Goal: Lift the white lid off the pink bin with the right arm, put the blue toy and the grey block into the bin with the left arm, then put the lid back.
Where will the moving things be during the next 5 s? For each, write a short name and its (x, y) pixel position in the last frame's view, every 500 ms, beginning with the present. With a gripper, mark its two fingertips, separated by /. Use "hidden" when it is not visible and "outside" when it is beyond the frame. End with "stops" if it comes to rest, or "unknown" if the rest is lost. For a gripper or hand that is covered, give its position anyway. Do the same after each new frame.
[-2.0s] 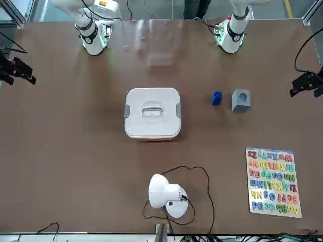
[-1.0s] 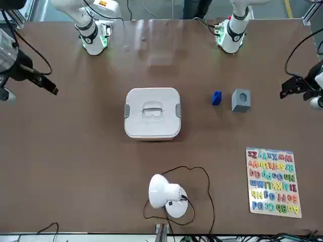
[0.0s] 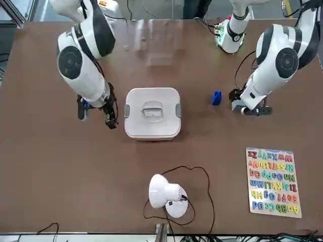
white lid with handle: (152, 113) (152, 113) (152, 113) (152, 113) (152, 112) (152, 111) (135, 112) (117, 114) (103, 114) (100, 114) (97, 113)
blue toy: (217, 98) (217, 98) (217, 98) (217, 98) hidden hidden hidden hidden (199, 109) (181, 113) (164, 117)
left gripper: (111, 128)/(116, 125) (133, 127)/(136, 122) (146, 125)/(147, 118) (149, 118)/(150, 111) (151, 115)/(151, 109) (151, 115)/(151, 110) (133, 114)/(134, 109) (116, 114)/(116, 109) (101, 113)/(102, 108) (98, 112)/(99, 108) (95, 112)/(96, 108)
right gripper: (231, 102)/(230, 93) (218, 101)/(218, 92) (213, 101)/(213, 91) (212, 102)/(212, 92) (213, 102)/(213, 93) (215, 101)/(215, 94) (210, 104)/(209, 97) (205, 107)/(203, 100) (198, 110)/(194, 103) (180, 113)/(177, 106) (163, 116)/(159, 109)

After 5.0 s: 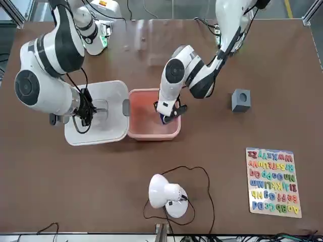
blue toy: (164, 117) (161, 122) stops
grey block with round hole: (241, 100) (241, 100) (241, 100) (241, 100) (241, 100) (240, 101) (240, 100) (242, 102) (227, 102) (193, 104) (170, 109)
right gripper: (163, 116)/(159, 109) (188, 123)/(185, 116) (217, 119)/(215, 112) (232, 108)/(231, 100) (236, 102)/(235, 93) (237, 102)/(236, 93) (237, 102)/(236, 93) (239, 103)/(237, 94) (223, 101)/(221, 92) (188, 103)/(185, 95) (166, 111)/(163, 102)

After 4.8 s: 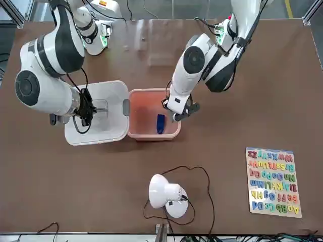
white lid with handle: (97, 113) (97, 113) (106, 113) (115, 113) (128, 115) (144, 115) (151, 114) stops
grey block with round hole: (175, 109) (163, 109) (160, 112) (158, 114) hidden hidden hidden hidden hidden hidden hidden
left gripper: (95, 112)/(96, 108) (95, 112)/(96, 108) (104, 112)/(105, 108) (113, 112)/(114, 108) (127, 115)/(128, 110) (142, 116)/(143, 111) (149, 116)/(149, 111) stops
right gripper: (170, 110)/(167, 102) (159, 112)/(156, 103) (196, 122)/(193, 114) (233, 132)/(230, 125) (262, 122)/(260, 114) (278, 101)/(277, 94) (282, 94)/(281, 87) (282, 94)/(281, 88) (280, 96)/(278, 90) stops

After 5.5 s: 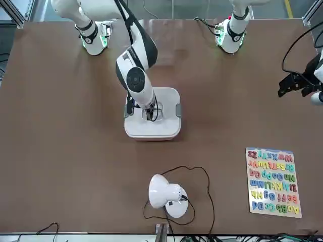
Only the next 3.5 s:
left gripper: (150, 118)/(151, 111) (149, 121)/(150, 114) (149, 126)/(150, 119) (134, 115)/(138, 112) (90, 105)/(93, 101) (49, 94)/(51, 88) (40, 85)/(42, 79) (33, 77)/(34, 71)

